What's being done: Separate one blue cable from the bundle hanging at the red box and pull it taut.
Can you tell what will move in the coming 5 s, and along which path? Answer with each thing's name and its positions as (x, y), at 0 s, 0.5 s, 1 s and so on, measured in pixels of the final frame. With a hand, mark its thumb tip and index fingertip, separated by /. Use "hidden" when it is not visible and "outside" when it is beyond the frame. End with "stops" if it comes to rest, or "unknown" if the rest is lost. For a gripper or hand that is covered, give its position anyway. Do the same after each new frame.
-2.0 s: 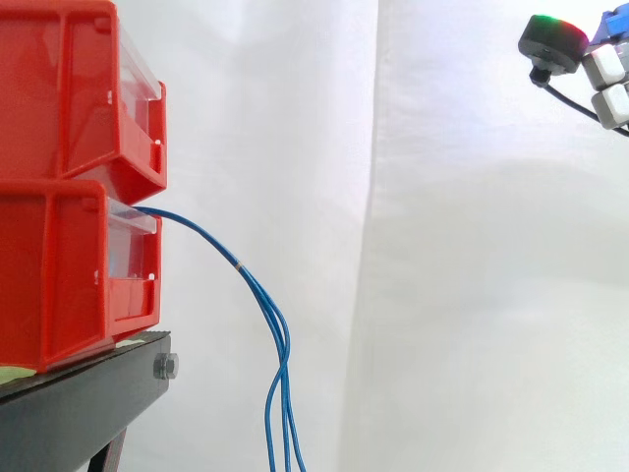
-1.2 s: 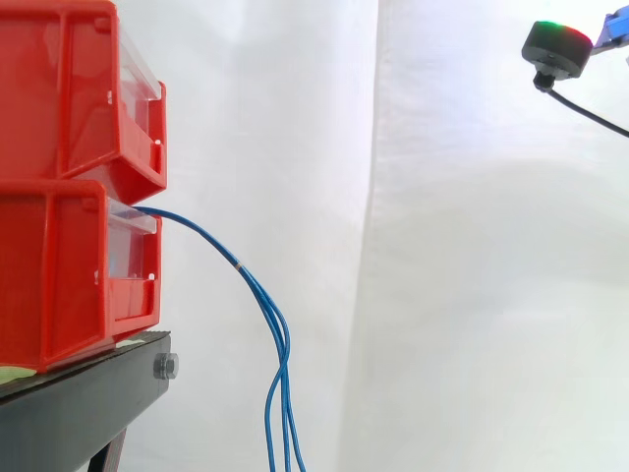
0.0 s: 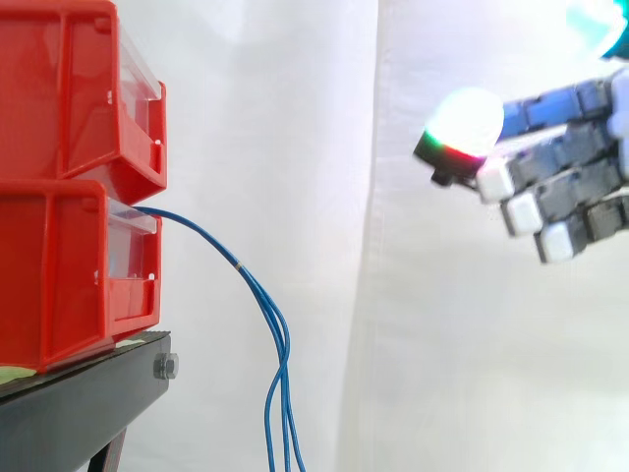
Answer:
blue cable: (269, 303) (269, 303) (269, 303) (269, 303) (272, 303) (279, 302) (286, 301) (303, 293) (322, 285) (342, 279) (362, 274)
blue cable: (272, 304) (272, 304) (272, 304) (272, 304) (273, 304) (276, 303) (279, 303) (297, 290) (314, 278) (333, 271) (352, 265)
blue cable: (263, 307) (263, 307) (263, 307) (263, 307) (265, 307) (269, 306) (273, 306) (294, 294) (315, 284) (335, 277) (355, 269)
five-fingered robot hand: (588, 24)/(464, 120) (510, 127)/(404, 220) (443, 220)/(352, 309) (362, 292)/(278, 380) (322, 306)/(236, 397) (317, 279)/(220, 376) (313, 252)/(204, 354) (322, 220)/(222, 314) (331, 193)/(239, 279) (333, 187)/(253, 266) (336, 180)/(268, 252)

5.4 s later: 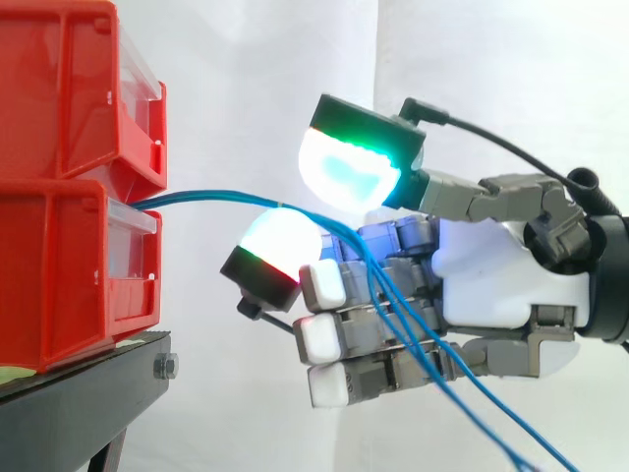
blue cable: (378, 269) (386, 259) (384, 252) (395, 253) (399, 254) (393, 251) (391, 249) (410, 254) (408, 250) stops
blue cable: (368, 260) (380, 252) (381, 248) (378, 239) (379, 233) (364, 231) (354, 229) (376, 227) (335, 246) (301, 270) (270, 297)
blue cable: (371, 264) (381, 257) (379, 251) (388, 252) (394, 255) (389, 252) (387, 250) (406, 255) stops
five-fingered robot hand: (338, 175)/(279, 241) (341, 156)/(292, 230) (340, 167)/(297, 227) (353, 177)/(297, 225) (351, 166)/(297, 223) (352, 177)/(297, 225) (360, 177)/(297, 225) (353, 165)/(302, 218) (373, 197)/(304, 218) (375, 201)/(308, 219) (364, 187)/(313, 222)

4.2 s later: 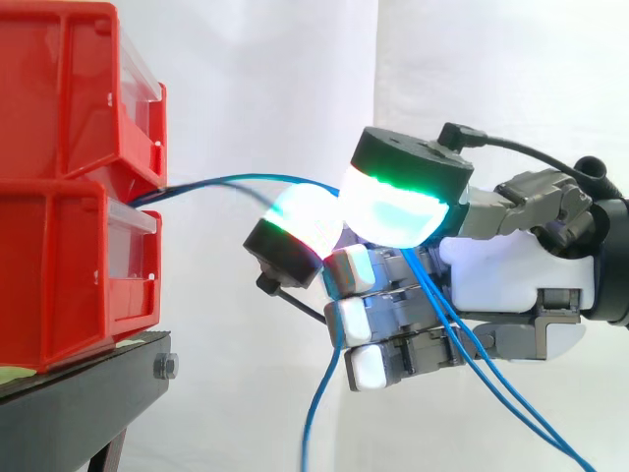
blue cable: (407, 249) (406, 250) (405, 252) (408, 251) (396, 244) (410, 252) (395, 247) (389, 246) (395, 249) (407, 251) (421, 248)
blue cable: (319, 254) (288, 281) (258, 308) (254, 310) (257, 309) (247, 313) (245, 314) (242, 314) (242, 313) (245, 312) (252, 307)
blue cable: (404, 252) (403, 252) (402, 252) (405, 252) (392, 244) (404, 252) (391, 245) (386, 243) (389, 243) (384, 236) (385, 228)
five-fingered robot hand: (381, 209)/(305, 217) (371, 196)/(310, 220) (360, 182)/(314, 223) (347, 152)/(314, 222) (352, 172)/(314, 223) (354, 179)/(314, 223) (347, 171)/(309, 224) (357, 178)/(306, 226) (366, 181)/(307, 226) (360, 176)/(312, 223) (362, 167)/(316, 213)

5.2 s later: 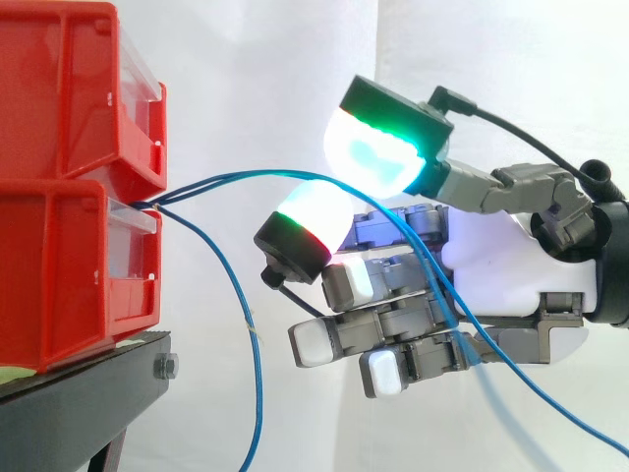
blue cable: (420, 244) (401, 241) (402, 247) (405, 250) (397, 248) (387, 247) (390, 247) (390, 247) (384, 246) (380, 245) (375, 245)
blue cable: (408, 237) (394, 237) (378, 237) (376, 240) (380, 241) (375, 242) (372, 242) (371, 242) (370, 242) (368, 243) (375, 247)
five-fingered robot hand: (363, 158)/(316, 212) (354, 166)/(317, 219) (361, 182)/(317, 224) (363, 166)/(316, 226) (350, 164)/(315, 227) (346, 177)/(314, 230) (350, 163)/(314, 231) (348, 166)/(313, 232) (345, 180)/(314, 233) (347, 182)/(313, 234) (348, 185)/(311, 235)

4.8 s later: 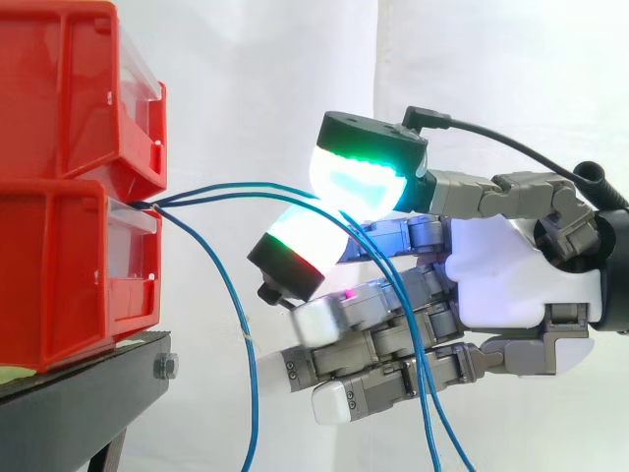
blue cable: (374, 245) (376, 245) (379, 245) (381, 248) (377, 261) (382, 258) (399, 229) (398, 239) (399, 252) (400, 262) (402, 271)
blue cable: (241, 314) (242, 313) (243, 312) (244, 311) (247, 308) (260, 301) (285, 290) (283, 291) (281, 294) (283, 297) (284, 299)
blue cable: (366, 245) (388, 251) (411, 257) (422, 262) (386, 265) (374, 258) (408, 237) (397, 241) (385, 249) (379, 257) (372, 265)
five-fingered robot hand: (348, 184)/(310, 233) (349, 188)/(312, 239) (349, 192)/(314, 245) (351, 199)/(318, 254) (358, 219)/(326, 273) (374, 223)/(345, 277) (404, 199)/(378, 256) (406, 210)/(379, 265) (406, 224)/(377, 278) (411, 237)/(379, 289) (415, 251)/(381, 300)

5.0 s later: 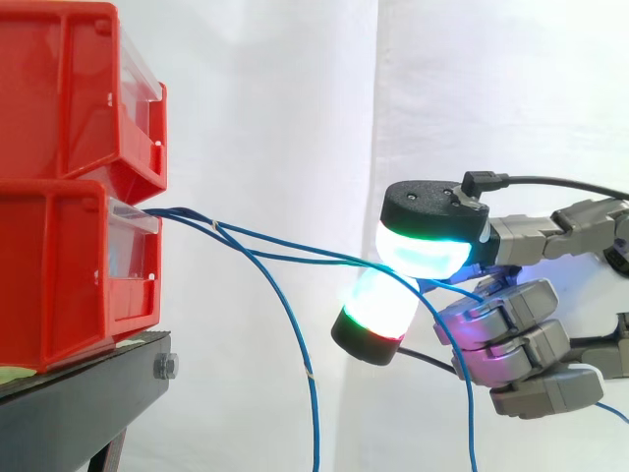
blue cable: (402, 271) (401, 239) (398, 209) (383, 234) (363, 318) (349, 357) (343, 355) (358, 324) stops
blue cable: (284, 299) (273, 303) (264, 307) (261, 312) (251, 319) (243, 320) (233, 322) stops
blue cable: (372, 265) (392, 249) (365, 256) (242, 315) (241, 319) (231, 324) stops
five-fingered robot hand: (415, 251)/(381, 300) (442, 221)/(416, 267) (461, 192)/(440, 237) (441, 223)/(414, 268) (426, 315)/(394, 362) (463, 374)/(427, 422) (531, 398)/(490, 444) (531, 340)/(485, 390) stops

